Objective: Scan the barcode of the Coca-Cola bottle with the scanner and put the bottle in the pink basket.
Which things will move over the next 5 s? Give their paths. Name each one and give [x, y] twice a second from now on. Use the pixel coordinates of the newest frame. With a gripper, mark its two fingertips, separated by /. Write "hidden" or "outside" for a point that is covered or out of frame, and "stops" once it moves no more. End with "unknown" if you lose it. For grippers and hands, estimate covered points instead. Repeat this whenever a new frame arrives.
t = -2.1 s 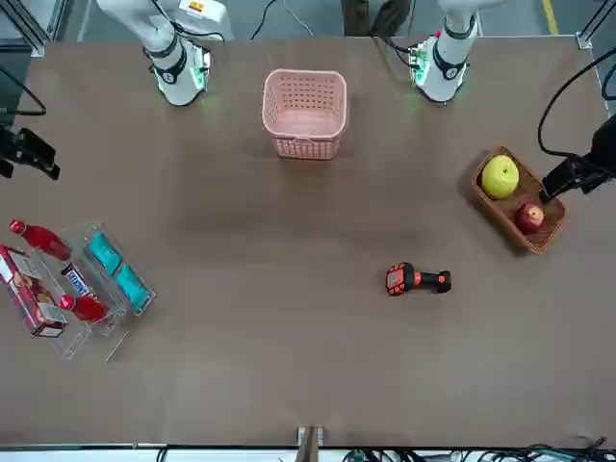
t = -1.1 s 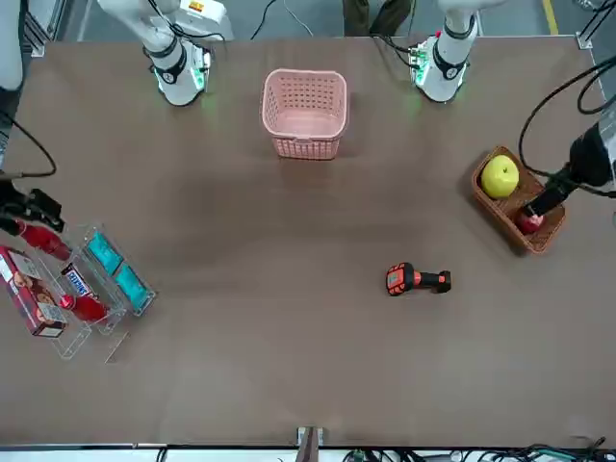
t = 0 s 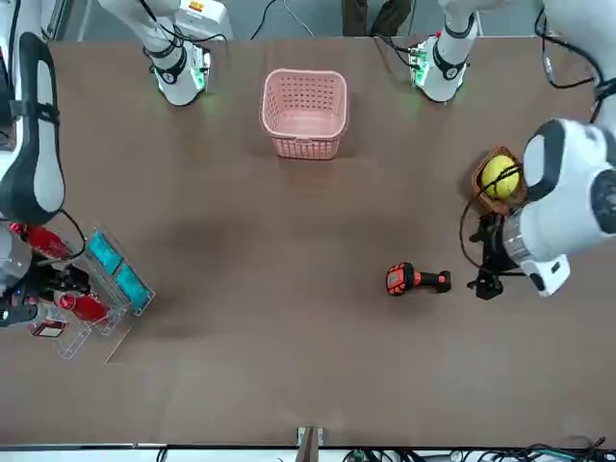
red Coca-Cola bottle: [86, 308] [86, 308] [86, 308] [86, 308] [86, 308] [86, 308] [86, 308] [85, 309] [83, 306] [77, 289] [117, 259]
orange and black barcode scanner: [416, 279] [416, 279] [416, 279] [416, 279] [416, 279] [416, 279] [416, 279] [416, 279] [416, 276] [417, 267] [420, 265]
left gripper: [83, 295]/[89, 279] [81, 302]/[90, 286] [76, 306]/[85, 290] [74, 308]/[83, 292] [74, 309]/[82, 294] [73, 308]/[80, 295] [72, 308]/[79, 296] [72, 308]/[78, 298] [70, 304]/[75, 295] [61, 285]/[65, 276] [98, 256]/[102, 247]
right gripper: [472, 239]/[470, 285] [442, 254]/[440, 290] [430, 259]/[428, 292] [425, 264]/[423, 290] [423, 266]/[422, 289] [423, 268]/[422, 288] [423, 270]/[422, 288] [422, 272]/[421, 286] [422, 271]/[420, 283] [422, 262]/[420, 274] [425, 260]/[423, 273]

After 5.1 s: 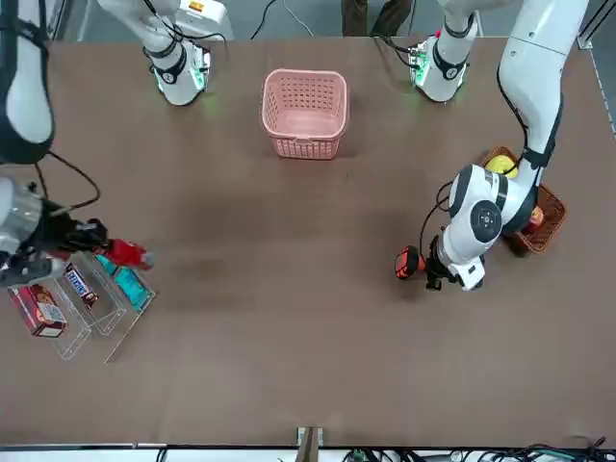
red Coca-Cola bottle: [125, 253] [189, 242] [241, 238] [273, 239] [298, 241] [310, 244] [321, 241] [322, 244] [319, 250] [316, 255] [313, 256]
orange and black barcode scanner: [421, 265] [418, 266] [408, 273] [396, 270] [385, 266] [374, 265] [369, 265] stops
left gripper: [106, 250]/[109, 242] [171, 239]/[174, 230] [225, 233]/[230, 225] [257, 234]/[261, 226] [280, 236]/[284, 228] [292, 238]/[296, 230] [304, 235]/[308, 227] [305, 238]/[310, 230] [303, 243]/[307, 236] [300, 247]/[305, 239] [297, 249]/[301, 241]
right gripper: [425, 260]/[423, 272] [423, 261]/[421, 273] [415, 267]/[414, 280] [405, 266]/[403, 279] [394, 264]/[392, 276] [384, 263]/[381, 275] [379, 264]/[376, 276] stops

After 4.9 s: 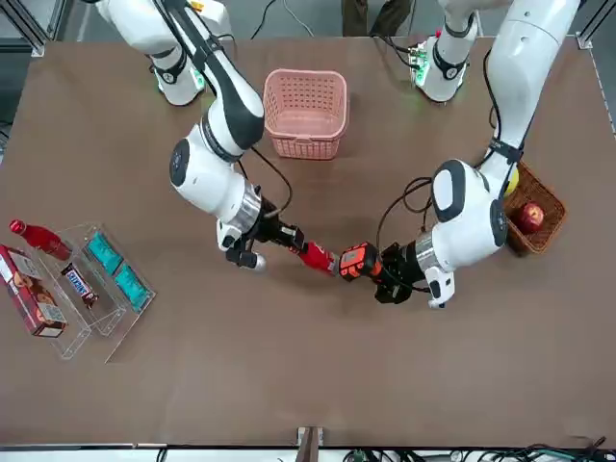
red Coca-Cola bottle: [315, 257] [307, 250] [299, 243] [289, 208] [274, 130] [291, 103] [308, 87] [310, 116] [308, 118] [310, 126] [310, 127]
orange and black barcode scanner: [369, 265] [369, 266] [369, 268] [380, 272] [405, 281] [415, 285] [418, 286] [416, 280] stops
left gripper: [298, 250]/[303, 243] [290, 244]/[295, 236] [282, 238]/[286, 230] [271, 203]/[276, 195] [257, 124]/[262, 116] [280, 95]/[286, 90] [301, 74]/[310, 72] [303, 104]/[312, 102] [303, 106]/[312, 104] [305, 114]/[314, 112] [299, 117]/[318, 113]
right gripper: [378, 264]/[375, 276] [379, 265]/[376, 277] [380, 266]/[377, 278] [390, 269]/[387, 282] [414, 275]/[413, 288] [422, 278]/[421, 290] [424, 278]/[424, 291] [422, 274]/[420, 287] [421, 271]/[418, 284] stops

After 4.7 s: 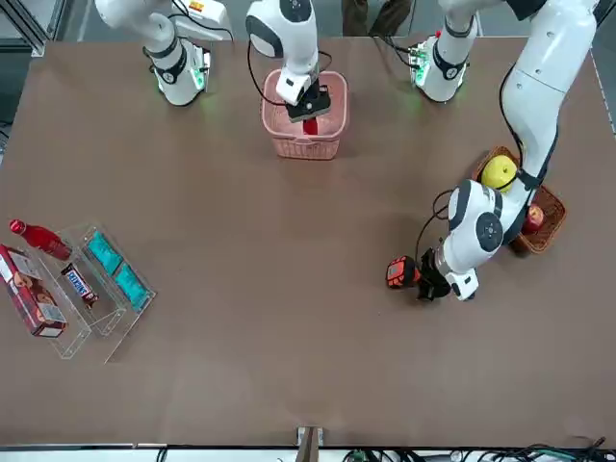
left gripper: [304, 115]/[315, 114] [295, 118]/[321, 113] [289, 114]/[316, 108] [243, 141]/[270, 133] [166, 178]/[187, 174] [104, 179]/[113, 173] [79, 172]/[84, 163] [70, 173]/[75, 164] [63, 172]/[68, 163] stops
right gripper: [421, 269]/[417, 286] [423, 267]/[415, 290] [425, 267]/[416, 292] [443, 271]/[434, 301] [482, 279]/[473, 302] [525, 276]/[523, 288] [550, 243]/[554, 252] [560, 205]/[564, 215] [549, 203]/[554, 213] [543, 203]/[548, 212] [545, 201]/[549, 210]

